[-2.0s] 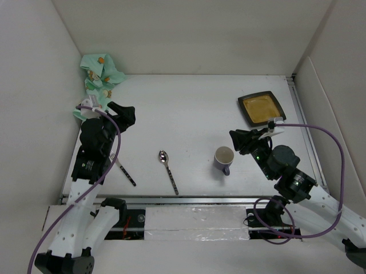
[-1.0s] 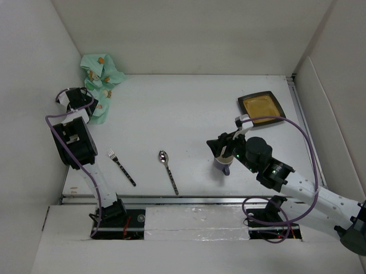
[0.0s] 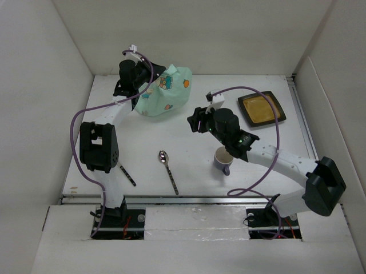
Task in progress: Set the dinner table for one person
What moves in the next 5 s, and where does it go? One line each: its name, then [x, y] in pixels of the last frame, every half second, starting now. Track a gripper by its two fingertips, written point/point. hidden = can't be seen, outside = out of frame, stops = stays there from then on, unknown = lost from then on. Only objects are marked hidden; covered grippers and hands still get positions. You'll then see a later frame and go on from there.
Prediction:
green patterned cloth placemat: [165, 92] [162, 96] [141, 76] [142, 96] [169, 124] [169, 124] [169, 124] [169, 119] [167, 108] [166, 104] [166, 104]
robot's left gripper: [163, 67]/[164, 67] [161, 70]/[162, 69] outside [179, 44]/[181, 44] [182, 79]/[196, 75] [140, 125]/[149, 117] [131, 155]/[141, 142] [132, 142]/[132, 140] [137, 87]/[138, 85] [130, 117]/[135, 111] [127, 139]/[130, 133]
robot's right gripper: [189, 117]/[198, 114] [187, 101]/[202, 97] [168, 95]/[180, 85] [186, 109]/[196, 101] [199, 105]/[208, 103] [195, 107]/[204, 106] [201, 107]/[211, 106] [204, 105]/[214, 104] [206, 109]/[216, 109] [221, 106]/[221, 106] [223, 107]/[227, 108]

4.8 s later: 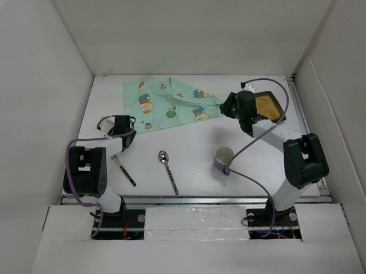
green patterned cloth placemat: [166, 104] [166, 104] [166, 103] [165, 106] [164, 106] [162, 106] [162, 108] [190, 99] [190, 92] [187, 83] [185, 98]
robot's left gripper: [128, 138]/[131, 133] [128, 134]/[129, 132] [124, 125]/[124, 124] [123, 122]/[123, 120] [124, 113]/[125, 112] [123, 117]/[123, 116] [123, 115]/[124, 114] [102, 70]/[103, 69] [112, 74]/[113, 73] [114, 47]/[115, 45] [122, 97]/[123, 95]
robot's right gripper: [221, 106]/[225, 107] [229, 106]/[233, 107] [230, 105]/[236, 108] [228, 114]/[233, 117] [224, 115]/[229, 119] [224, 119]/[224, 119] [224, 114]/[224, 114] [265, 76]/[265, 76] [263, 71]/[263, 71] [253, 37]/[253, 37] [240, 99]/[240, 99]

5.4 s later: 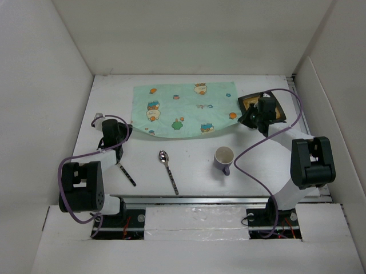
green patterned cloth placemat: [184, 110] [186, 113] [189, 116] [192, 121] stops
square brown plate with black rim: [261, 108] [261, 108] [261, 108] [261, 108] [261, 108] [261, 108] [263, 107] [252, 94] [220, 86] [194, 110] [188, 112]
robot's left gripper: [129, 126]/[130, 124] [129, 134]/[130, 133] [130, 142]/[131, 140] [128, 146]/[130, 144] [127, 135]/[132, 127] [144, 123]/[149, 118] [144, 123]/[149, 120] [142, 113]/[148, 110] [132, 118]/[142, 117] [131, 129]/[141, 128] [129, 129]/[139, 127]
robot's right gripper: [239, 120]/[239, 120] [241, 136]/[241, 136] [247, 136]/[247, 136] [248, 141]/[249, 141] [257, 121]/[264, 126] [268, 122]/[270, 130] [265, 121]/[265, 121] [269, 108]/[269, 108] [230, 95]/[230, 95] [208, 110]/[208, 110] [202, 113]/[202, 113]

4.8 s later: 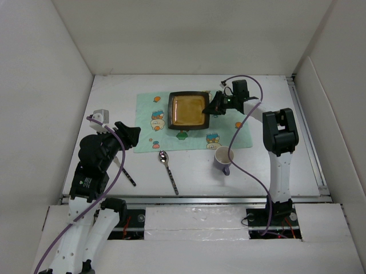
square brown plate with black rim: [189, 110] [187, 115] stops
purple mug: [224, 159] [224, 159] [224, 159] [224, 159] [224, 159] [224, 159] [226, 154] [234, 85] [233, 90] [232, 94] [232, 93]
robot's right gripper: [203, 112]/[203, 112] [201, 116]/[201, 116] [200, 118]/[202, 119] [209, 104]/[214, 106] [226, 126]/[232, 126] [230, 148]/[238, 148] [234, 152]/[234, 152] [244, 85]/[244, 85] [242, 89]/[242, 89] [241, 93]/[241, 93] [239, 90]/[242, 90]

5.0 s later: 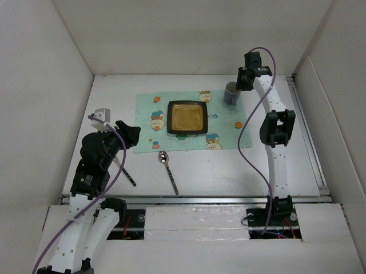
metal spoon: [168, 170] [168, 170] [168, 170] [168, 170] [168, 170] [172, 164] [194, 129] [218, 117] [218, 112] [218, 115] [219, 117]
robot's right gripper: [239, 89]/[242, 90] [246, 71]/[250, 72] [177, 166]/[183, 162] [167, 178]/[174, 174] [169, 174]/[175, 171] [169, 173]/[170, 173] [192, 134]/[193, 134] [221, 120]/[221, 120] [219, 115]/[219, 115] [219, 117]/[220, 117] [221, 118]/[221, 118]

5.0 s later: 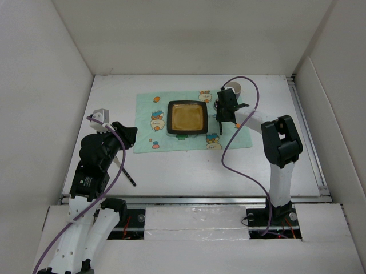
metal fork: [122, 167] [122, 167] [122, 167] [122, 167] [122, 167] [122, 167] [122, 167] [127, 149] [132, 129] [150, 111] [154, 117]
robot's left gripper: [131, 128]/[136, 127] [130, 128]/[136, 127] [127, 128]/[131, 127] [124, 148]/[133, 141] [124, 168]/[132, 162] [120, 175]/[128, 169] [122, 170]/[127, 166] [131, 166]/[132, 164] [131, 135]/[134, 134] [149, 111]/[152, 111] [154, 117]/[157, 117]
robot's right gripper: [220, 118]/[221, 118] [220, 119]/[222, 119] [220, 115]/[223, 115] [209, 126]/[209, 126] [223, 122]/[223, 122] [224, 121]/[224, 121] [224, 121]/[224, 121] [225, 120]/[225, 120] [224, 121]/[224, 121] stops

